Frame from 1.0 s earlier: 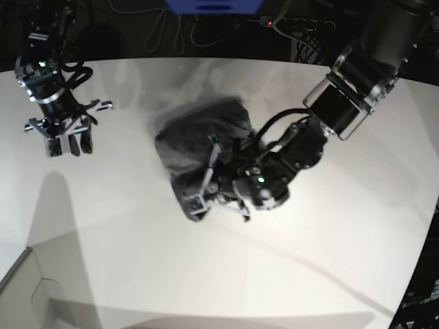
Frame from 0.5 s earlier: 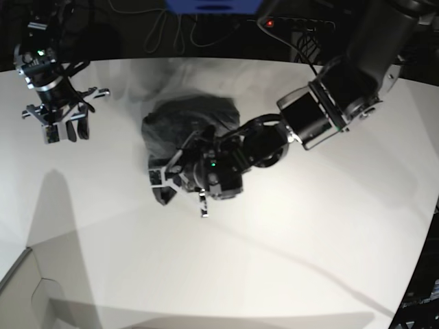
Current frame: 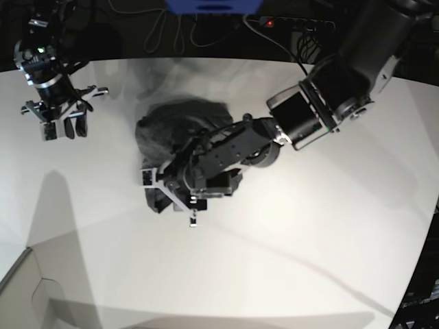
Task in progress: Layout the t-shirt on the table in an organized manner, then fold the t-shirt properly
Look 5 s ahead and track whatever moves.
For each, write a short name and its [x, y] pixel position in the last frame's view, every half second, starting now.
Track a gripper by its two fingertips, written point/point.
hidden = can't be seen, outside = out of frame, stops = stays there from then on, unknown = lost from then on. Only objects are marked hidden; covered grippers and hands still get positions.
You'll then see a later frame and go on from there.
grey t-shirt: [188, 153] [188, 154] [188, 154] [188, 154] [188, 154] [188, 154] [189, 155] [192, 159] [200, 168] [201, 173] [200, 173]
robot's left gripper: [182, 188]/[182, 164] [182, 230]/[178, 200] [290, 215]/[270, 198] [297, 193]/[282, 188] [274, 213]/[239, 188] [246, 200]/[213, 175] [228, 184]/[214, 176] [222, 198]/[221, 197] [233, 220]/[231, 219] [240, 234]/[217, 221] [272, 225]/[251, 216]
robot's right gripper: [86, 132]/[76, 134] [90, 132]/[80, 133] [129, 138]/[119, 141] [182, 146]/[176, 149] [178, 144]/[172, 147] [178, 143]/[172, 147] [178, 143]/[172, 146] [179, 141]/[173, 144] [179, 134]/[173, 137] [179, 134]/[173, 137] [154, 136]/[148, 139]

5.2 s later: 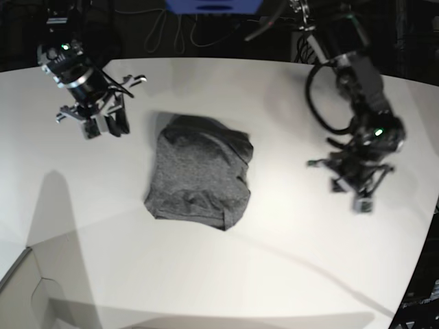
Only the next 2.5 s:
robot's left gripper: [335, 189]/[328, 189] [386, 74]/[386, 74] [343, 30]/[343, 30] [315, 17]/[315, 17] [305, 14]/[305, 14] [308, 16]/[308, 16]
robot's right gripper: [128, 130]/[121, 133] [71, 98]/[70, 98] [68, 55]/[67, 55] [110, 19]/[110, 19] outside outside

